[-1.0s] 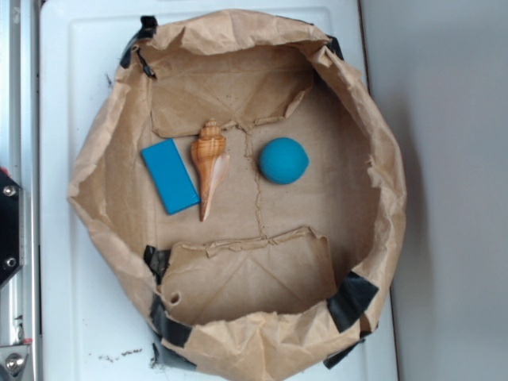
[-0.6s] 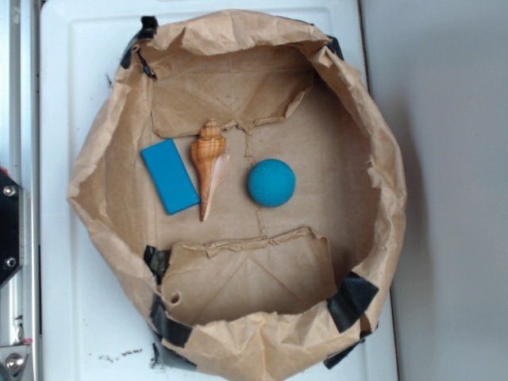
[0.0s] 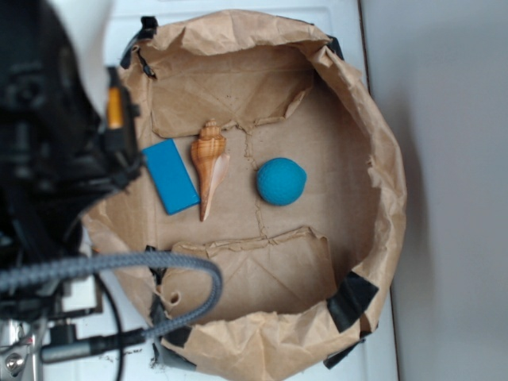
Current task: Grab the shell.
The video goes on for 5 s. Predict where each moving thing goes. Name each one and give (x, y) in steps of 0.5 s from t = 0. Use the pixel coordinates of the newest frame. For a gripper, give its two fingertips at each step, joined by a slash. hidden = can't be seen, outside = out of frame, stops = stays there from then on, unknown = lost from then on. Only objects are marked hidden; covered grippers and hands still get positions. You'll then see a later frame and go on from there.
orange spiral seashell: (210, 164) (210, 164) hidden hidden (210, 164) (210, 162) (212, 154) (204, 175) hidden (174, 195) (178, 183)
blue rectangular block: (171, 176) (171, 176) (171, 176) (171, 176) (171, 176) (171, 176) (171, 176) (162, 184) (151, 209) (154, 205) (148, 206)
blue dimpled ball: (281, 181) (276, 182) (278, 182) (278, 182) (278, 182) (278, 182) (276, 181) (258, 188) (237, 186) (223, 176) (213, 170)
black robot gripper: (20, 202)/(36, 282) (59, 183)/(73, 261) (176, 132)/(186, 201) (196, 129)/(210, 192) (216, 125)/(233, 183) (201, 137)/(229, 182) (203, 144)/(222, 169) (192, 161)/(208, 191) (173, 170)/(184, 203) (168, 173)/(182, 207) (147, 167)/(156, 206)

